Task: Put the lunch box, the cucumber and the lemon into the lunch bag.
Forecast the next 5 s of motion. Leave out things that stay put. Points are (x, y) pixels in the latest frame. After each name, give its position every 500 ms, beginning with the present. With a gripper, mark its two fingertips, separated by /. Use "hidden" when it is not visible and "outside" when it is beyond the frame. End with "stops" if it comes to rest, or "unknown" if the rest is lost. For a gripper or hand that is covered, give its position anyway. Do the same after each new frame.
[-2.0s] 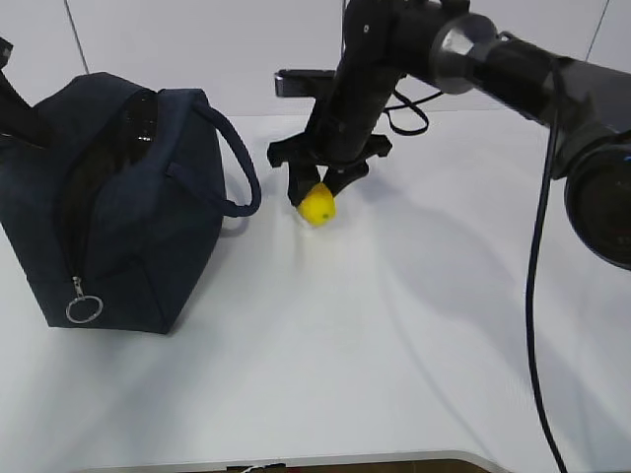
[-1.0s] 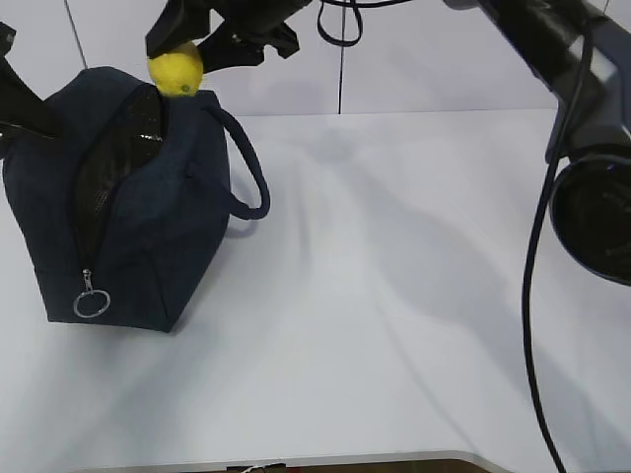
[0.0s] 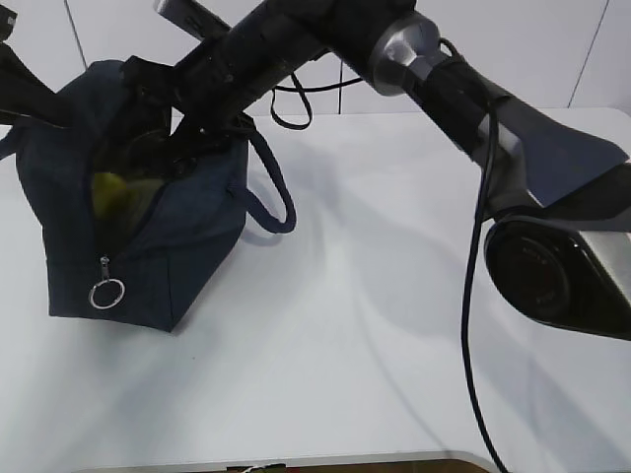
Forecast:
yellow lemon: (108, 195) (97, 202) (94, 202) (94, 202) (93, 202) (92, 201) (91, 200) (91, 196) (92, 194) (94, 195) (148, 196)
navy lunch bag: (133, 195) (124, 198) (121, 199) (121, 199) (121, 199) (120, 199) (118, 199) (118, 201) (118, 199) (120, 198) (165, 192)
robot's left gripper: (68, 121)/(68, 121) (61, 131)/(61, 131) (58, 134)/(58, 134) (58, 134)/(58, 134) (58, 133)/(58, 133) (57, 133)/(57, 133) (58, 132)/(58, 131) (61, 133)/(61, 133) (63, 129)/(63, 129) (65, 127)/(65, 127) (118, 130)/(118, 130)
robot's right gripper: (118, 143)/(162, 157) (103, 85)/(149, 102) (166, 54)/(211, 57) (185, 56)/(227, 51) (210, 79)/(255, 74) (221, 86)/(269, 84) (177, 116)/(228, 130) (168, 125)/(209, 141) (160, 145)/(199, 162) (175, 155)/(187, 159) (229, 148)/(230, 148)

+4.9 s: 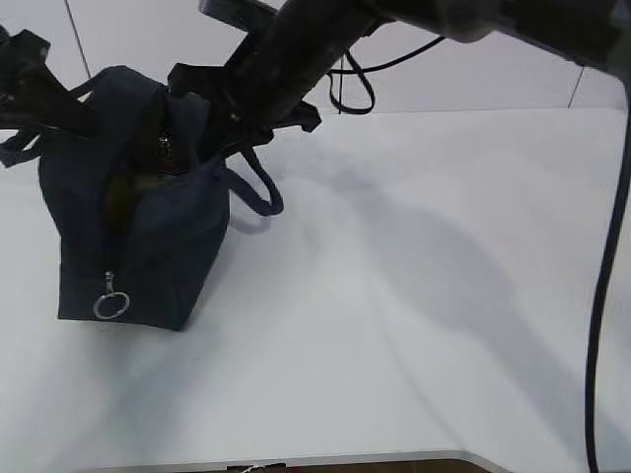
yellow lemon: (118, 197) (243, 193) hidden hidden hidden hidden hidden hidden hidden hidden hidden
navy lunch bag: (137, 195) (256, 181) (310, 165) (333, 183) (331, 182) (326, 183) stops
robot's left gripper: (91, 129)/(91, 129) (216, 120)/(216, 120) (278, 103)/(278, 103) (283, 128)/(283, 128) stops
robot's right gripper: (206, 154)/(207, 154) (303, 125)/(304, 125) (349, 95)/(349, 95) (360, 108)/(361, 108) (369, 110)/(370, 110) (336, 115)/(361, 110) (330, 76)/(365, 70) (368, 112)/(404, 102) (399, 217)/(431, 199) (361, 342)/(381, 311) (338, 323)/(354, 287)

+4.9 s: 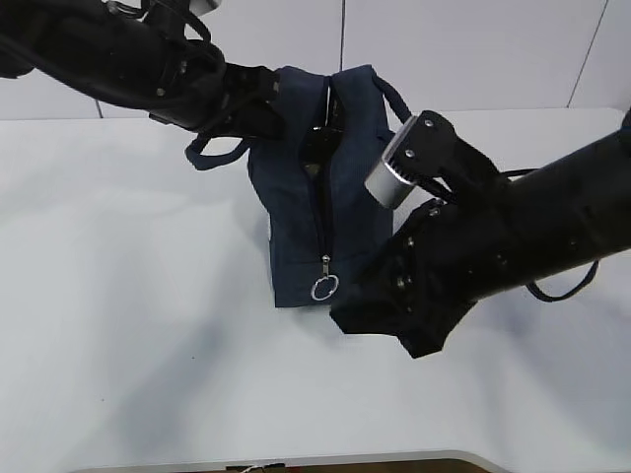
robot's right gripper: (340, 326)/(355, 290) (332, 315)/(347, 280) (322, 317)/(336, 282) (316, 310)/(333, 278) (300, 311)/(316, 279) (305, 306)/(321, 275) (309, 287)/(318, 271) (303, 277)/(313, 262) (306, 278)/(316, 263) (312, 276)/(322, 263) (316, 273)/(321, 266)

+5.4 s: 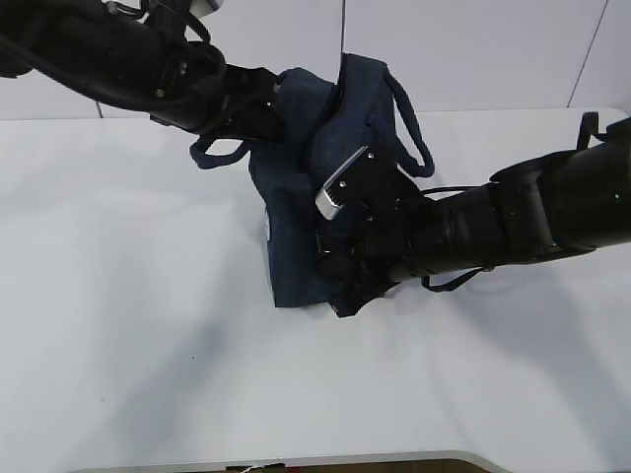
robot's left gripper: (280, 131)/(280, 131) (280, 131)/(280, 131) (279, 129)/(279, 129) (280, 128)/(280, 128) (280, 128)/(280, 128) (280, 128)/(280, 128) (280, 128)/(280, 128) (279, 126)/(279, 126) (279, 126)/(279, 126) (274, 129)/(287, 126) (266, 109)/(292, 103)
robot's right gripper: (320, 269)/(320, 269) (324, 259)/(324, 259) (323, 265)/(323, 265) (328, 265)/(328, 264) (338, 259)/(338, 258) (341, 252)/(341, 252) (332, 224)/(332, 224) (329, 199)/(330, 198) (331, 187)/(331, 187) (336, 200)/(336, 200) (342, 204)/(343, 203)

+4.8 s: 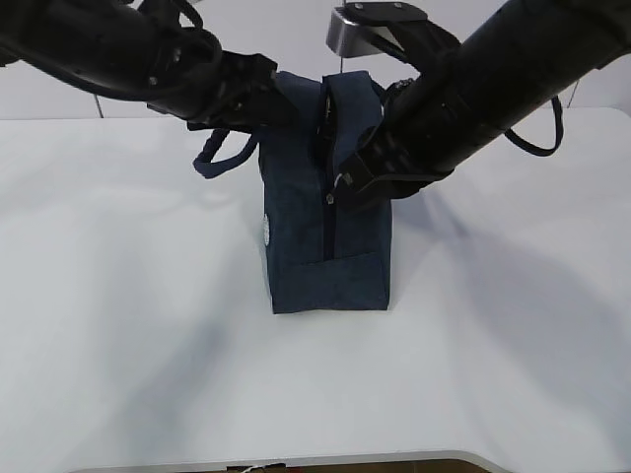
robot's left gripper: (269, 124)/(293, 119) (245, 116)/(273, 111) (224, 160)/(252, 155) (251, 181)/(276, 174) (271, 180)/(287, 176) (279, 179)/(280, 179) (280, 181)/(280, 181) stops
robot's right gripper: (342, 203)/(342, 203) (343, 204)/(343, 204) (343, 204)/(343, 204) (343, 206)/(343, 206) (343, 206)/(344, 206) (342, 202)/(342, 202) (336, 183)/(336, 183) (321, 163)/(322, 163) (345, 145)/(345, 145) (336, 113)/(337, 113) (318, 93)/(318, 93)

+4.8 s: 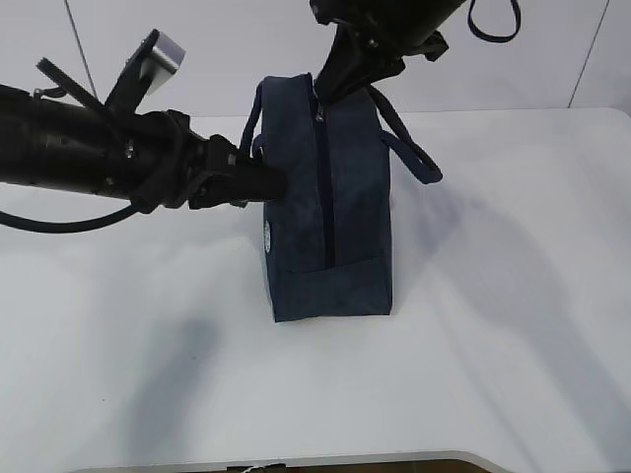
navy lunch bag: (328, 195) (329, 197) (333, 200) (333, 202) (333, 204) (320, 195) (299, 188) (284, 178) (272, 166) stops
robot's left gripper: (280, 185)/(280, 185) (282, 190)/(282, 190) (283, 206)/(283, 206) (280, 221)/(280, 221) (265, 212)/(265, 212) (243, 188)/(243, 188) (212, 159)/(212, 159) (193, 129)/(193, 129) (192, 109)/(192, 109) stops
robot's right gripper: (325, 96)/(326, 96) (328, 77)/(329, 77) (345, 52)/(346, 52) (351, 75)/(352, 75) (375, 65)/(376, 65) (379, 72)/(379, 72) (379, 93)/(380, 93) (383, 85)/(383, 85) (377, 77)/(377, 78) (378, 76)/(378, 77) (368, 103)/(368, 104)

